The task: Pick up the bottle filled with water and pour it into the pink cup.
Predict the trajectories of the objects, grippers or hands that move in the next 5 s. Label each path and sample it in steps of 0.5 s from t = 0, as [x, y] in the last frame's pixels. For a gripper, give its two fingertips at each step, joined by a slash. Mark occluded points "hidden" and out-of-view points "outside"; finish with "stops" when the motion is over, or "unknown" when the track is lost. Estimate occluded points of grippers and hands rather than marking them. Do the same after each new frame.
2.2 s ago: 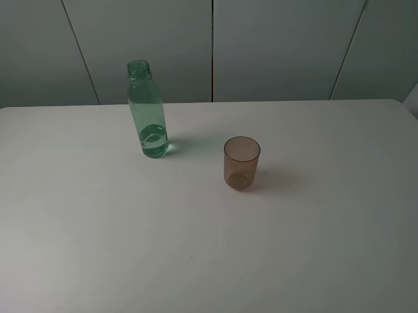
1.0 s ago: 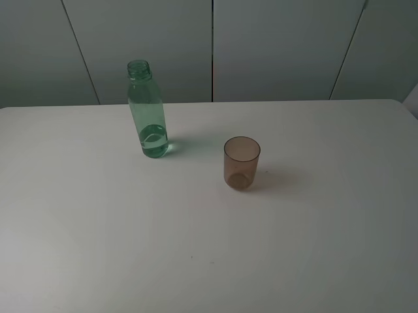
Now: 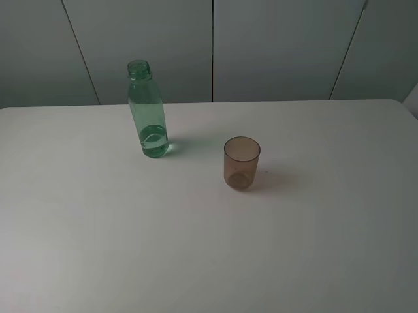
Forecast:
black robot gripper: outside outside [61, 85]/[61, 74] [83, 119]/[80, 109] [104, 153]/[99, 144] [126, 177]/[119, 168] [141, 175]/[125, 162] [146, 164]/[122, 146] [147, 152]/[121, 134] [147, 144]/[121, 127] [147, 136]/[121, 120]

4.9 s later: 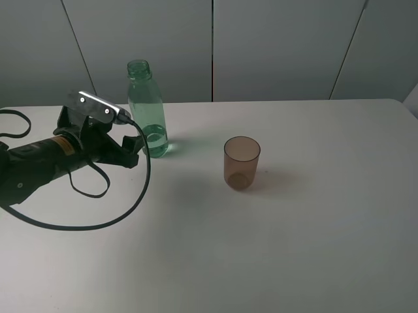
green transparent bottle: [148, 111] [148, 111] [148, 111] [148, 111] [148, 111] [148, 111] [148, 111] [150, 111] [153, 111] [158, 109] [194, 90]
black robot gripper: [146, 139]/[120, 123] [150, 128]/[125, 112] [157, 132]/[133, 115] [162, 127]/[138, 111] [167, 123]/[144, 108] [171, 123]/[147, 108] [173, 123]/[150, 109] [173, 123]/[152, 109] [172, 125]/[153, 109] [176, 123]/[159, 107] [210, 110]/[194, 87]

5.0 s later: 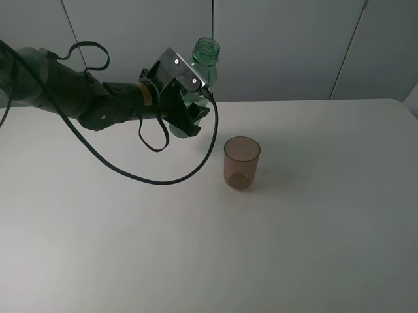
green transparent bottle: [194, 90] [205, 99] [204, 103] [202, 102] [198, 95] [198, 90] [201, 86] [204, 85] [205, 83] stops
black robot gripper: [210, 110]/[194, 87] [206, 121]/[204, 87] [202, 120]/[206, 88] [198, 117]/[208, 86] [192, 109]/[205, 78] [190, 103]/[204, 71] [192, 99]/[207, 67] [195, 96]/[212, 65] [195, 94]/[214, 62] [195, 91]/[216, 61] [195, 89]/[219, 61]

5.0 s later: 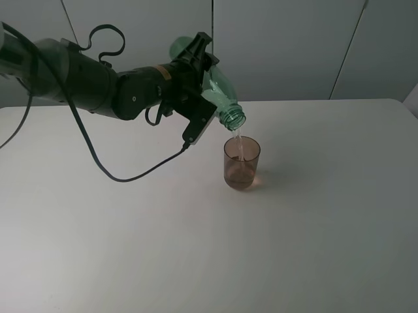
green transparent bottle: [206, 80] [208, 80] [209, 74] [213, 70] [214, 70] [214, 70] [211, 69] [199, 67] [176, 67] [181, 86] [186, 101]
black robot gripper: [195, 89]/[219, 61] [196, 87]/[221, 60] [197, 80]/[223, 54] [200, 75]/[227, 50] [201, 74]/[228, 50] [201, 75]/[228, 49] [204, 79]/[217, 49] [205, 84]/[195, 56] [195, 84]/[177, 67] [199, 101]/[181, 84] [203, 114]/[184, 98]

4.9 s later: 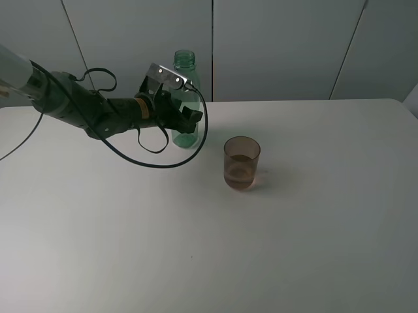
black robot gripper: [202, 115]/[184, 98] [206, 113]/[183, 97] [206, 112]/[181, 97] [198, 118]/[178, 103] [190, 124]/[174, 109] [176, 127]/[166, 113] [102, 143]/[85, 125] outside outside outside outside

